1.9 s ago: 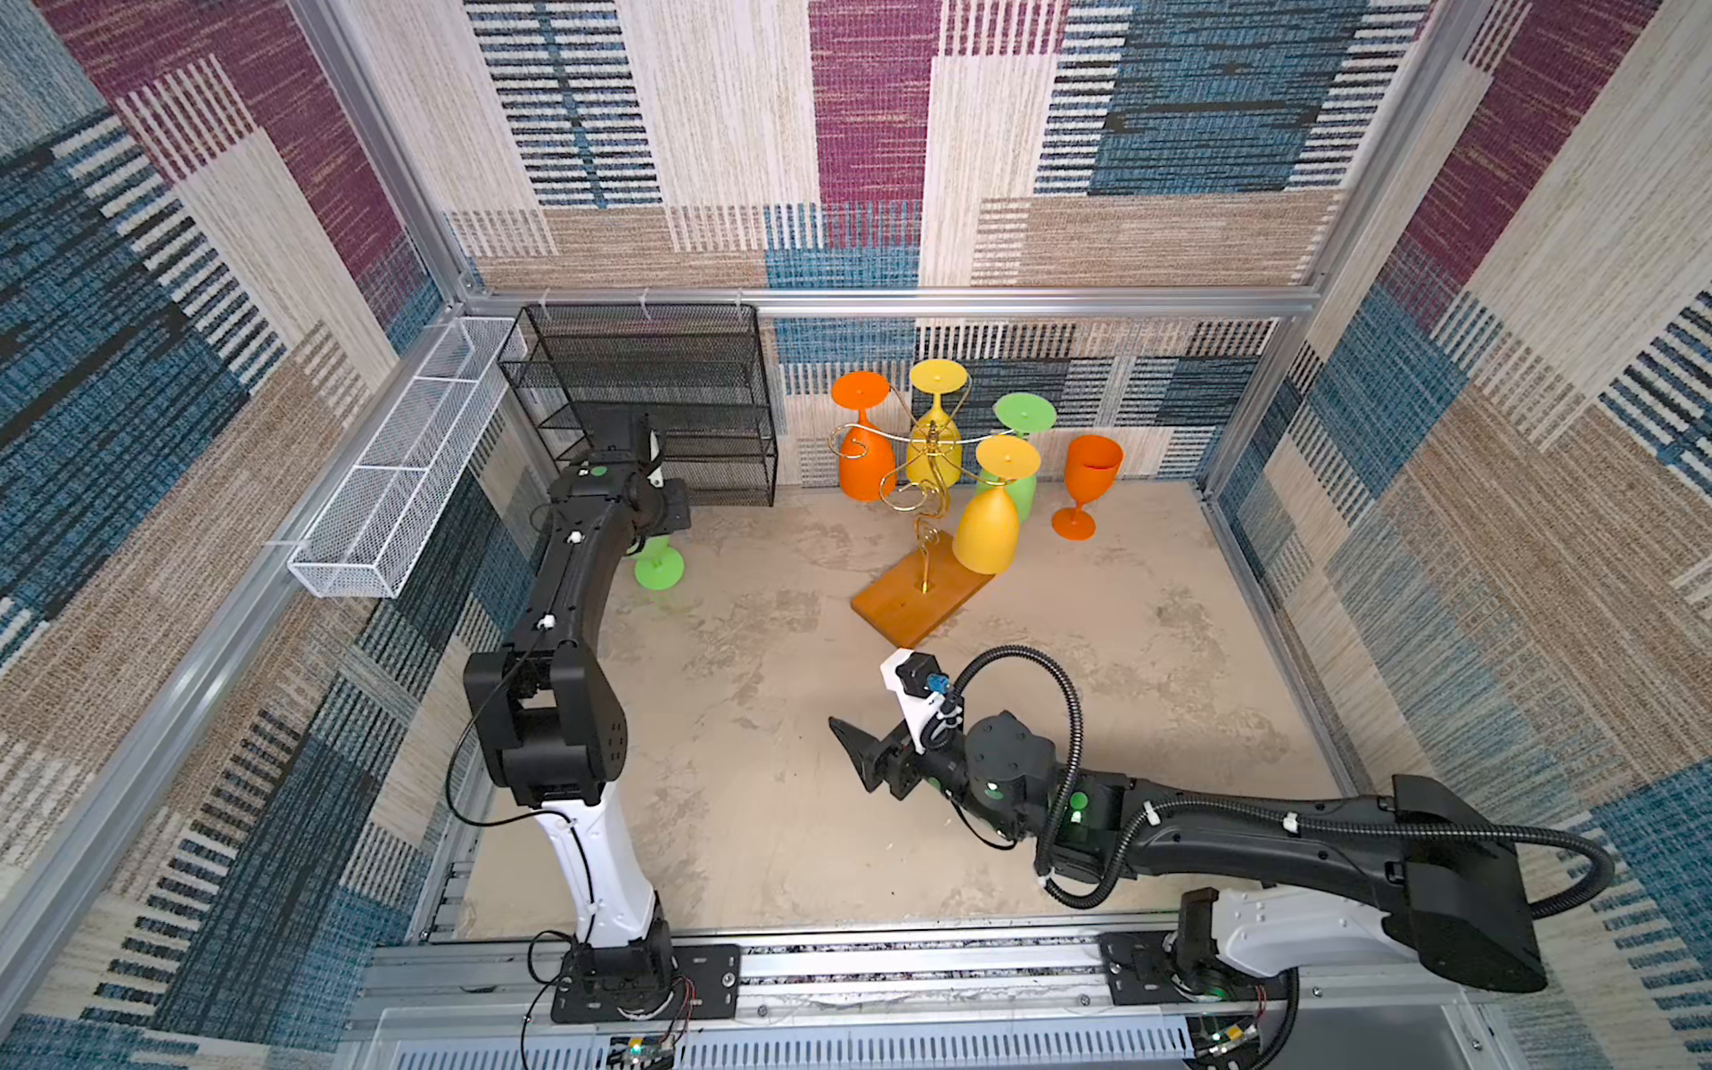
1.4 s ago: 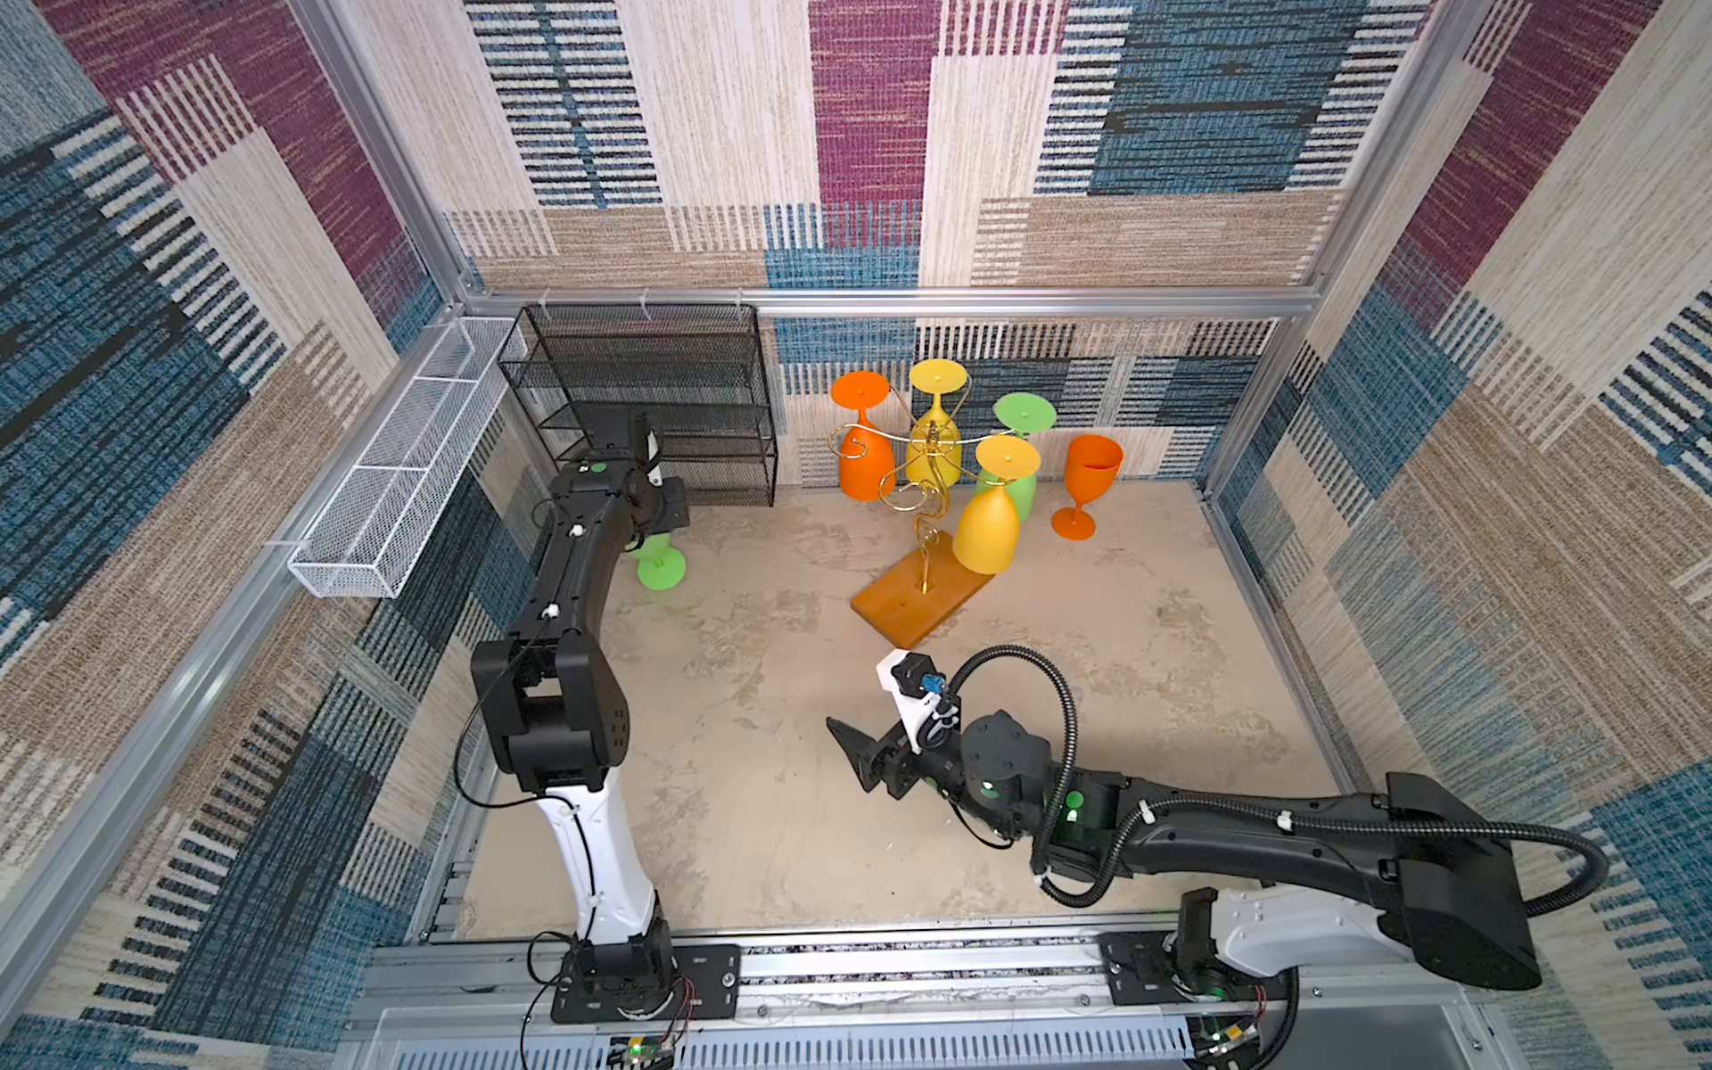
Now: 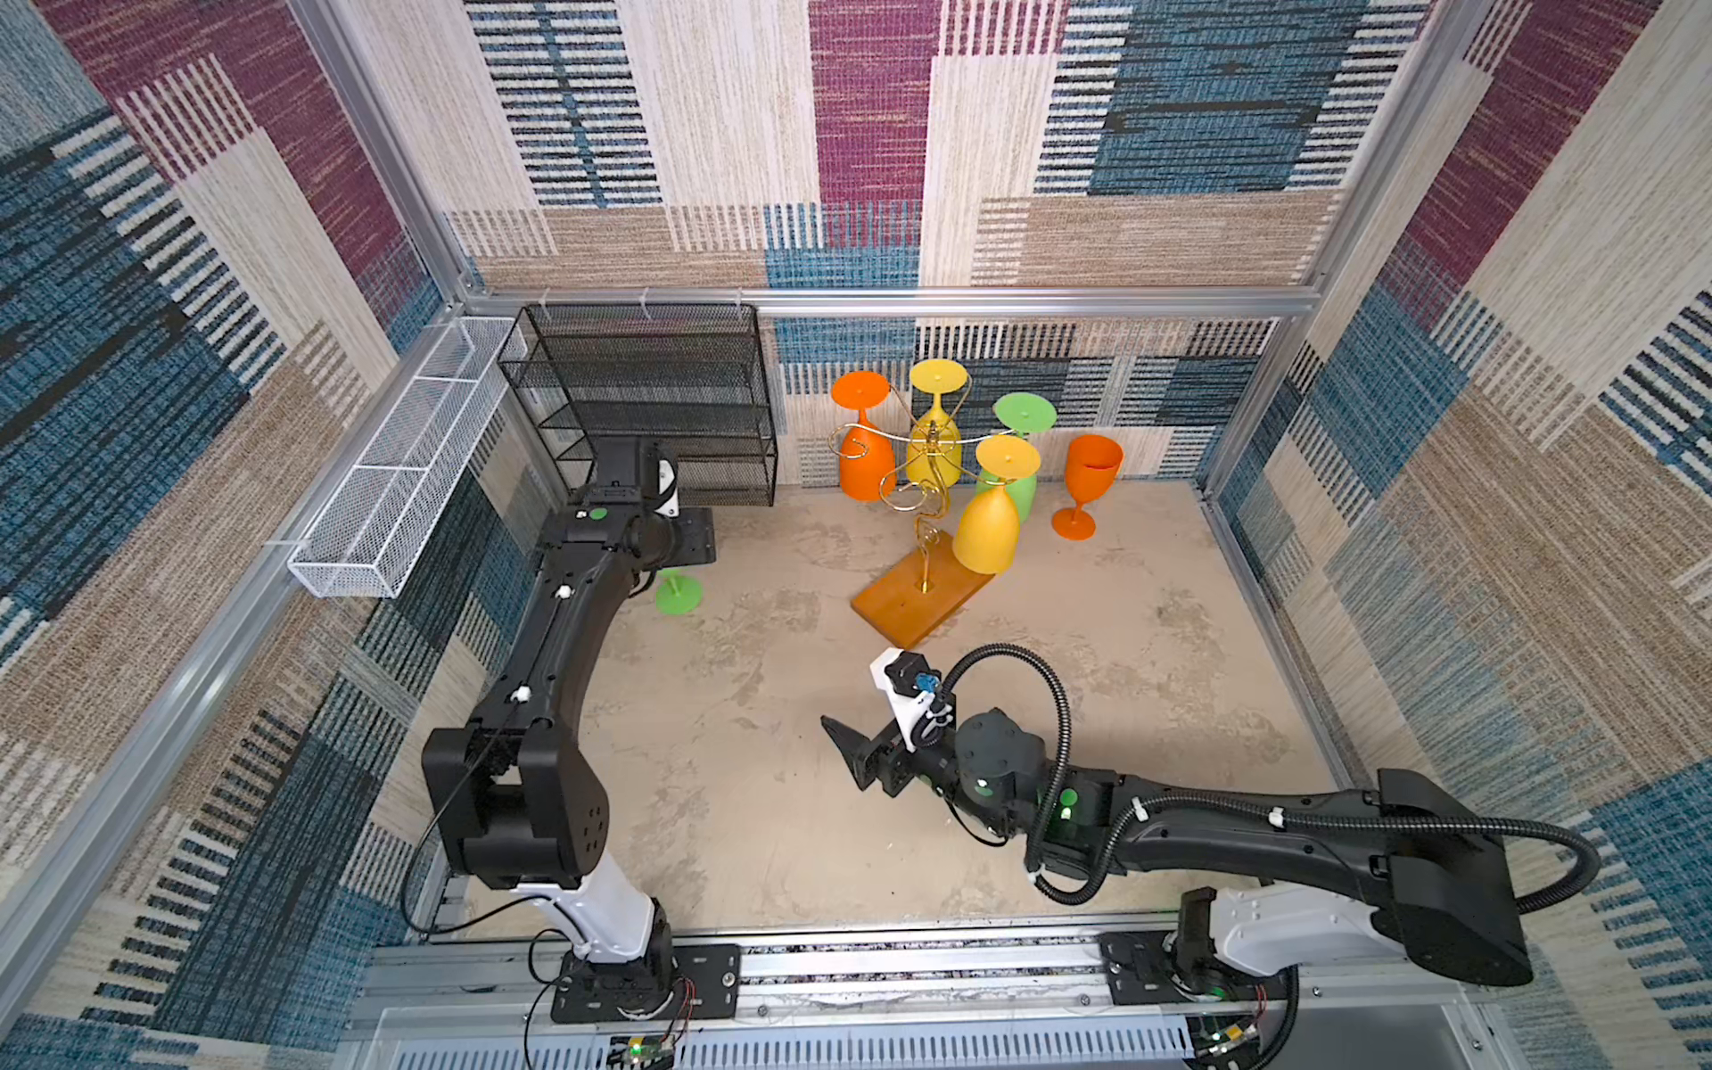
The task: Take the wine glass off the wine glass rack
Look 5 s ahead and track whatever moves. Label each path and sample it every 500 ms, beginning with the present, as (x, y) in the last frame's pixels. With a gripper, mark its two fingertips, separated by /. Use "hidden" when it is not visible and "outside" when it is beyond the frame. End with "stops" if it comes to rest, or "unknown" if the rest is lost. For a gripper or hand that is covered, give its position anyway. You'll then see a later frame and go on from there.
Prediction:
robot's left gripper: (661, 542)/(709, 537) (695, 553)/(761, 561) (725, 551)/(787, 571) (762, 558)/(821, 588) (785, 564)/(839, 595) (799, 569)/(850, 601) (807, 572)/(856, 605) stops
robot's right gripper: (825, 720)/(876, 673) (811, 680)/(870, 632) (916, 523)/(980, 509) (1039, 416)/(1078, 436) (1074, 415)/(1092, 443) (1065, 415)/(1075, 440) (1063, 400)/(1072, 423) (1054, 398)/(1063, 421) (1036, 390)/(1042, 403) stops

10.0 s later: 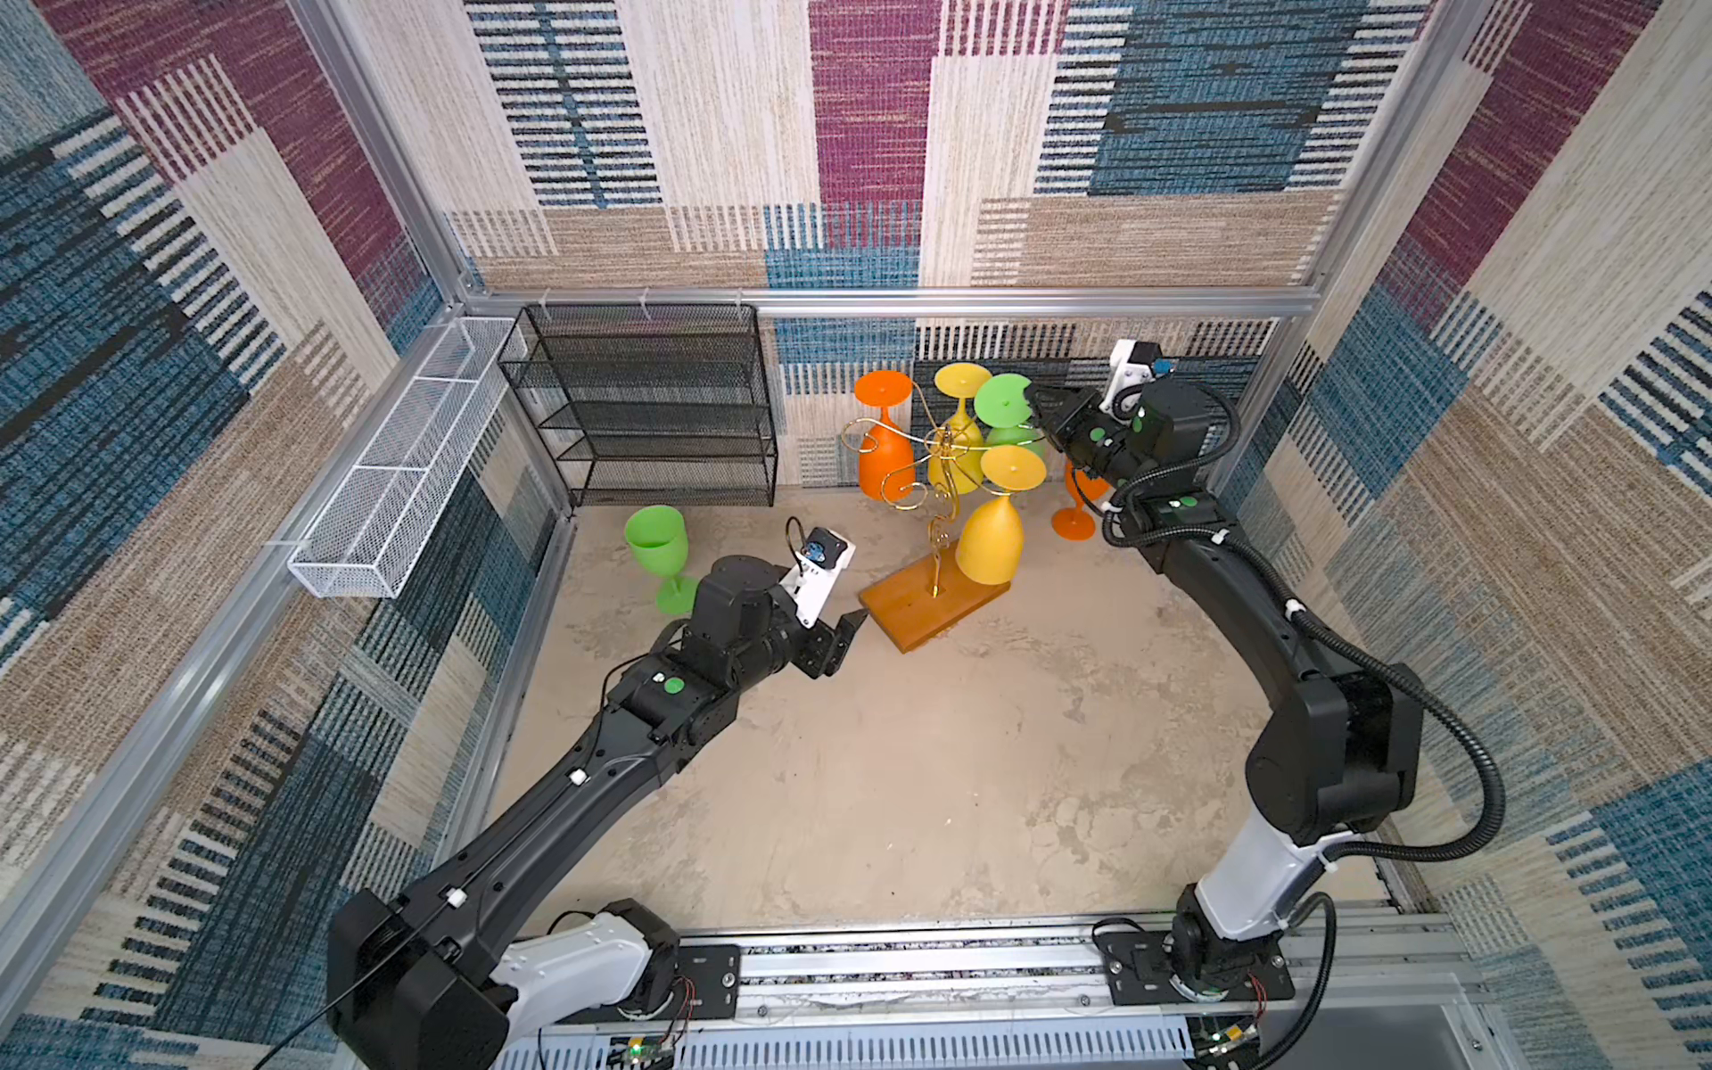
green wine glass: (1009, 436) (1030, 420) (1063, 485) (1095, 550) (989, 641) (921, 646) (901, 640) (902, 625) stops
robot's left gripper: (820, 579)/(866, 612) (821, 579)/(866, 613) (822, 580)/(867, 614) (828, 585)/(872, 619) (821, 560)/(870, 588) (780, 621)/(834, 622) (788, 654)/(832, 631) (805, 679)/(842, 649) (842, 683)/(867, 660) (844, 679)/(858, 665) (848, 665)/(850, 662)
robot's right gripper: (1029, 387)/(1030, 388) (1052, 369)/(1053, 370) (1114, 395)/(1115, 396) (1141, 509)/(1142, 510) (968, 641)/(969, 641) (898, 665)/(900, 664) (871, 700)/(873, 698) (864, 694)/(866, 692) (868, 688)/(869, 685) stops

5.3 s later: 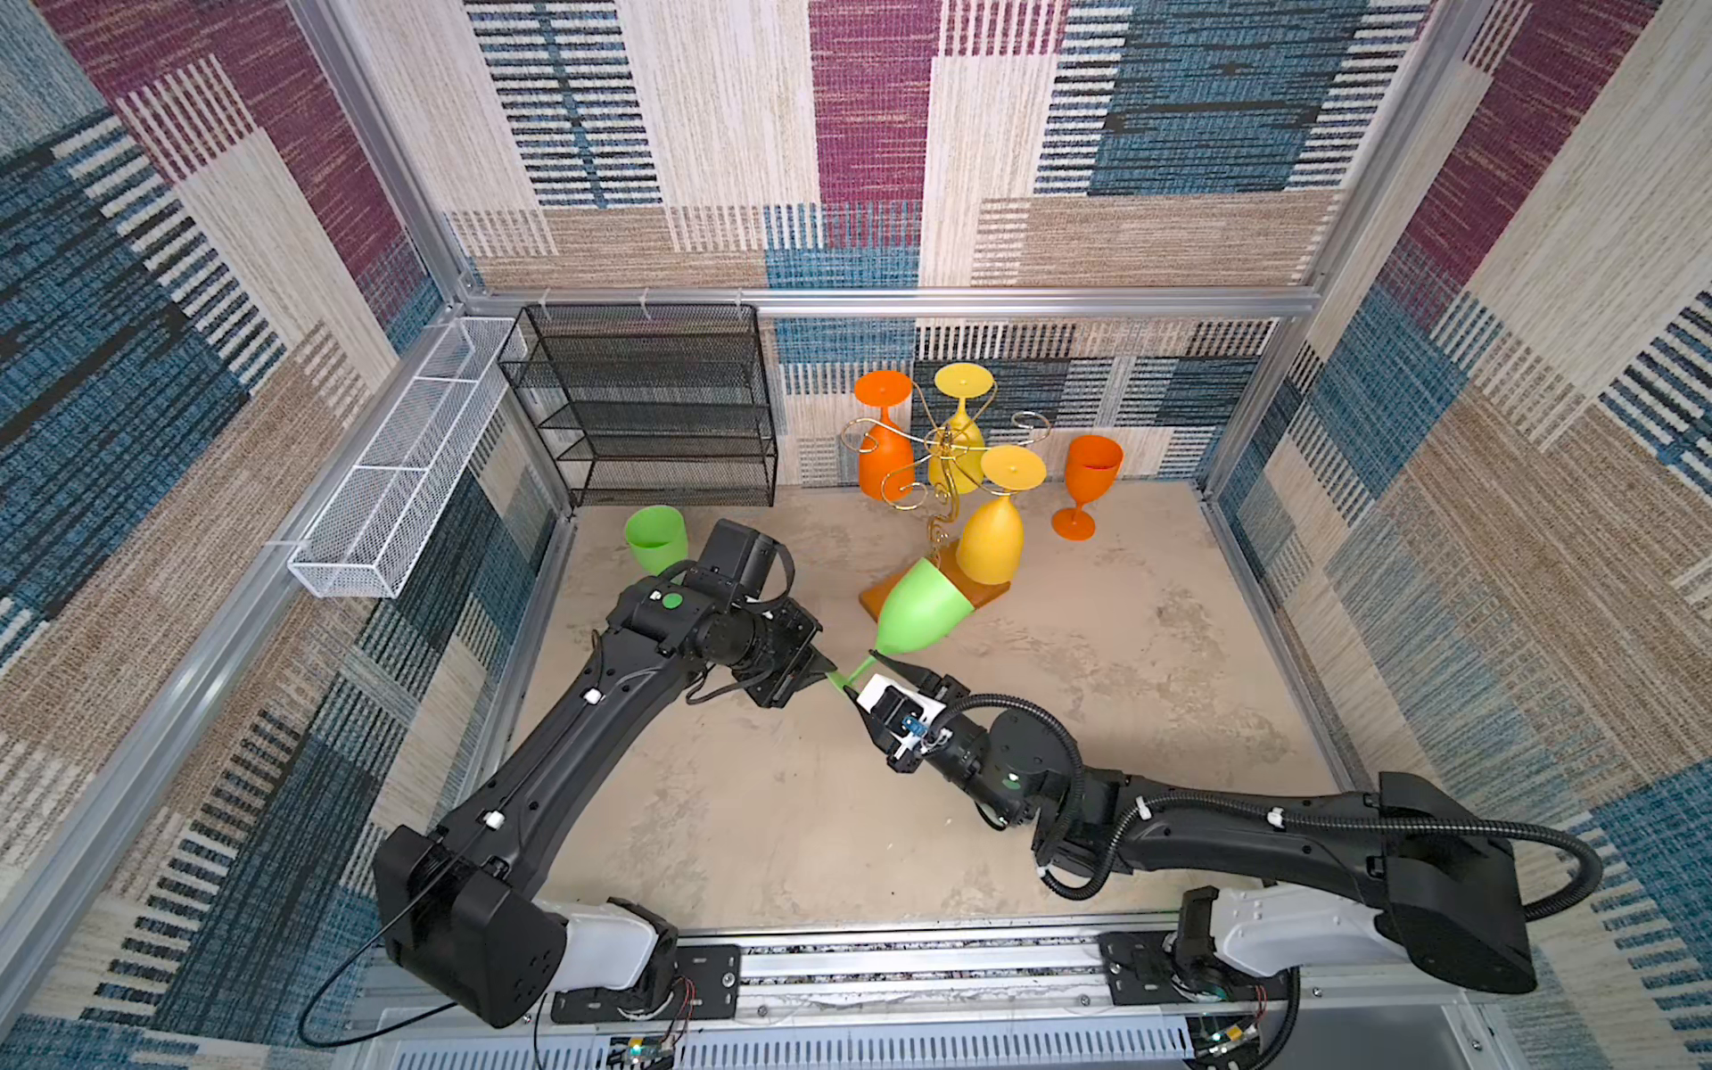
robot's left gripper: (832, 671)/(834, 667) (814, 663)/(817, 660) (806, 669)/(808, 666) (814, 660)/(816, 657) (818, 654)/(820, 652) (817, 651)/(819, 649) (816, 647)/(818, 645) (816, 645)/(818, 644) (815, 643)/(817, 642) (810, 639)/(812, 638) (757, 637)/(812, 615)
robot's right gripper: (847, 687)/(872, 654) (891, 679)/(934, 638) (907, 663)/(946, 637) (929, 652)/(970, 634) (937, 642)/(975, 626) (960, 619)/(993, 613) (962, 607)/(993, 603) (940, 602)/(966, 585) (897, 637)/(917, 617) (898, 632)/(899, 631) (925, 608)/(927, 607)

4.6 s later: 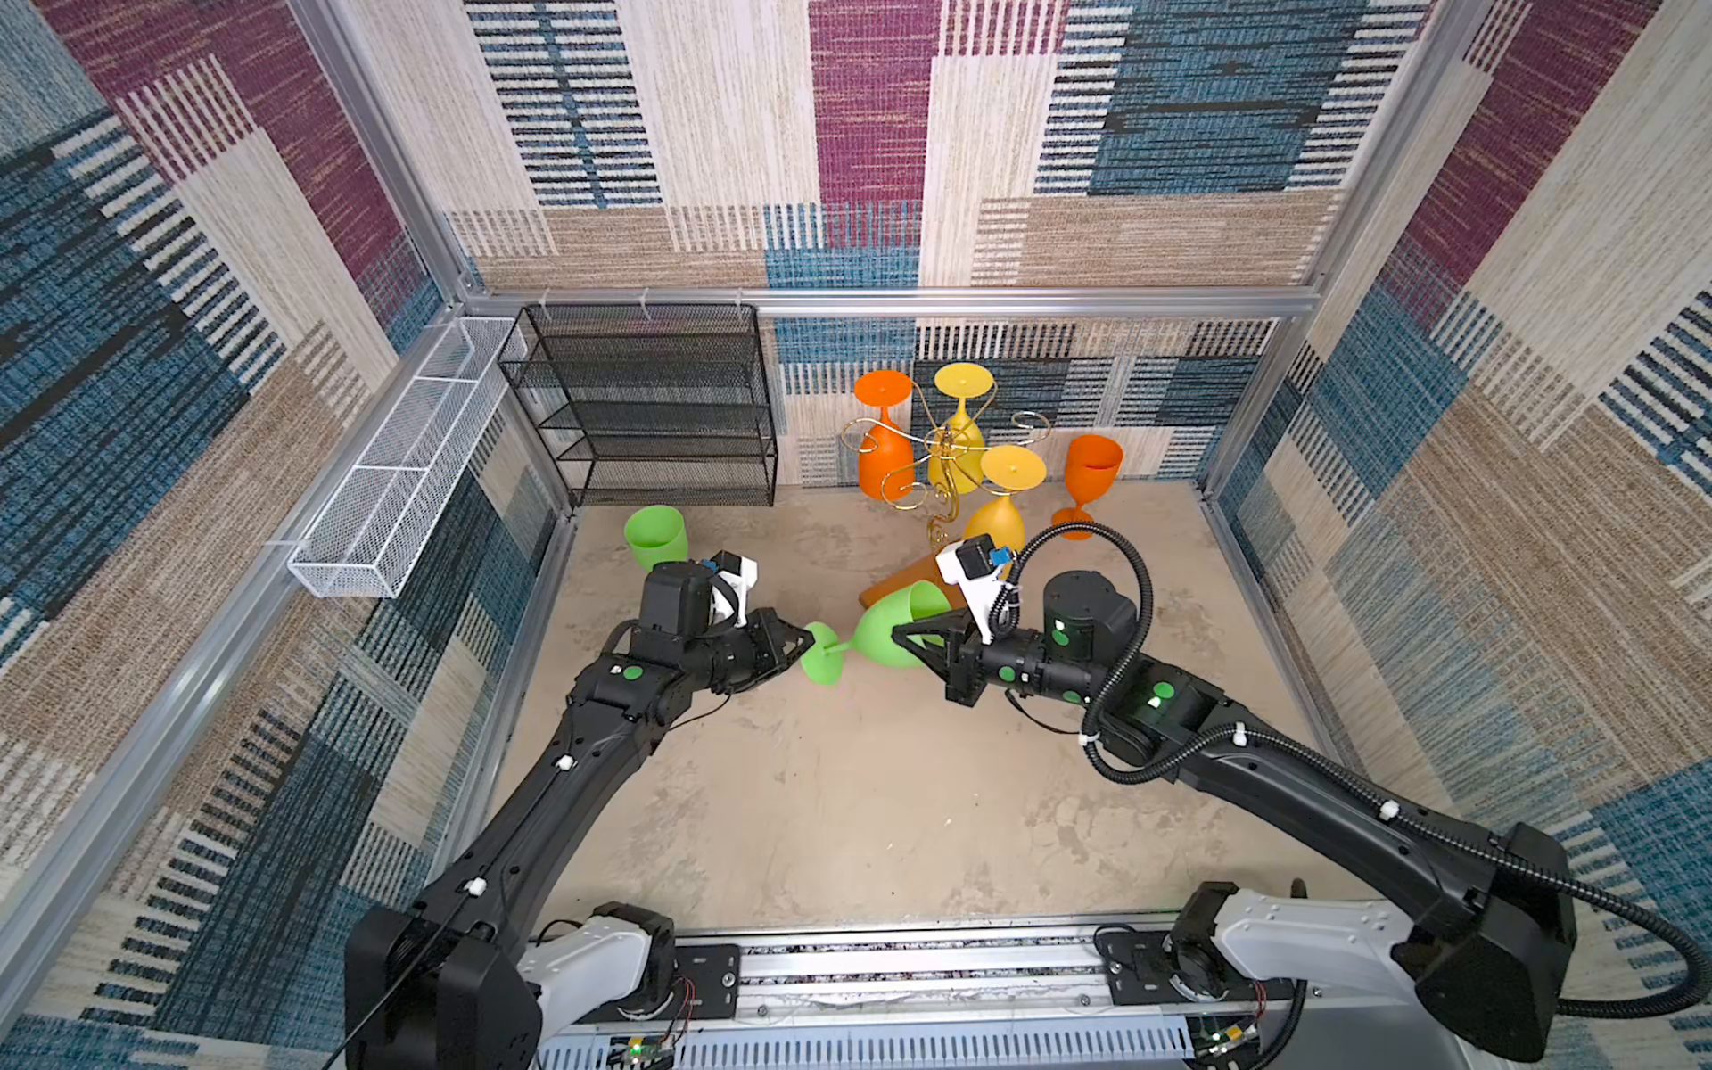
green wine glass: (883, 634) (941, 611) (999, 587) (1065, 591) (1115, 581) (1156, 540) (1170, 501) (1157, 491) (1166, 498) stops
robot's left gripper: (806, 640)/(811, 637) (750, 627)/(808, 608) (730, 606)/(797, 601) (731, 616)/(797, 618) (730, 624)/(796, 630) (734, 628)/(798, 634) (741, 630)/(803, 636) (745, 622)/(805, 627) (746, 612)/(807, 618) stops
robot's right gripper: (896, 631)/(897, 629) (939, 596)/(940, 595) (1006, 579)/(1009, 578) (1067, 590)/(1070, 590) (1105, 567)/(1108, 567) (1145, 520)/(1148, 521) (1170, 469)/(1172, 469) (1144, 471)/(1146, 472) (1128, 460)/(1162, 466) (1121, 431)/(1167, 438) (1130, 420)/(1177, 428)

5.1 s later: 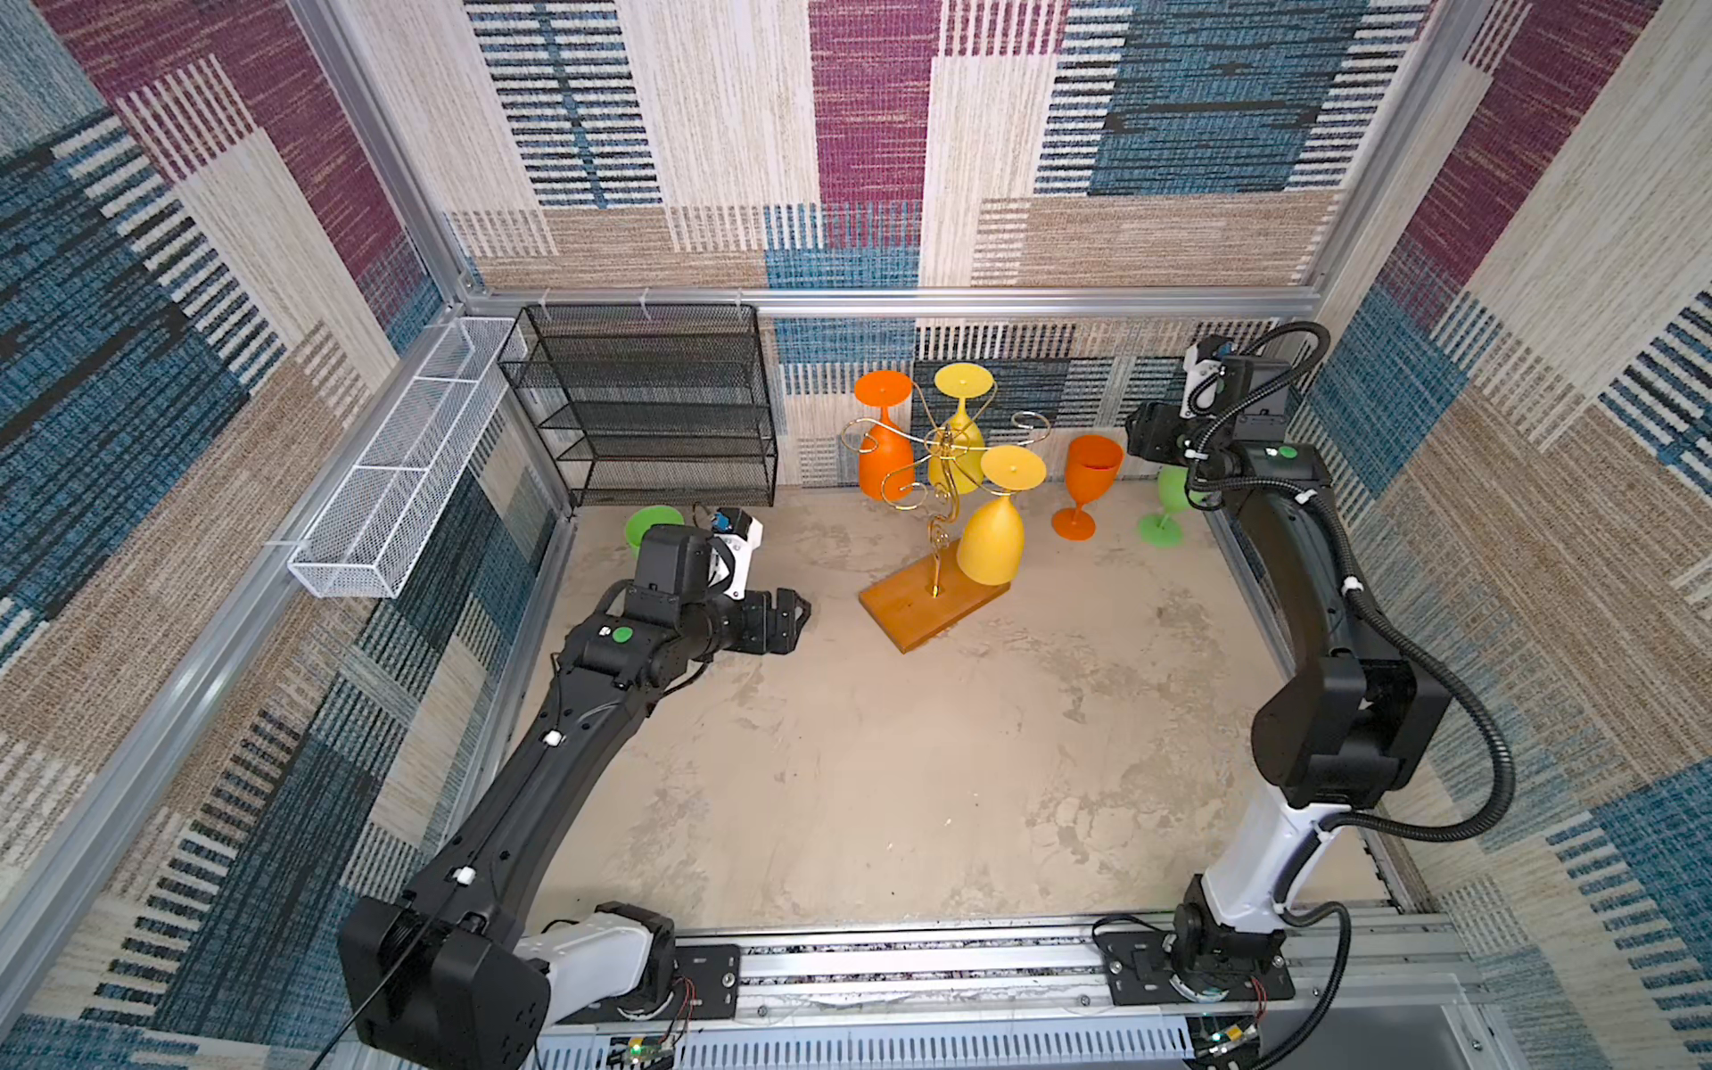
robot's left gripper: (749, 603)/(809, 610) (757, 590)/(817, 600) (780, 602)/(835, 626) stops
robot's right gripper: (1129, 420)/(1177, 428) (1105, 435)/(1144, 449) (1076, 441)/(1092, 464) (1056, 461)/(1063, 484) (1036, 464)/(1042, 484) (1025, 461)/(1029, 478) (1022, 458)/(1024, 467) (1027, 458)/(1029, 464) (1036, 458)/(1040, 471) (1024, 461)/(1031, 478) (1015, 453)/(1021, 467)

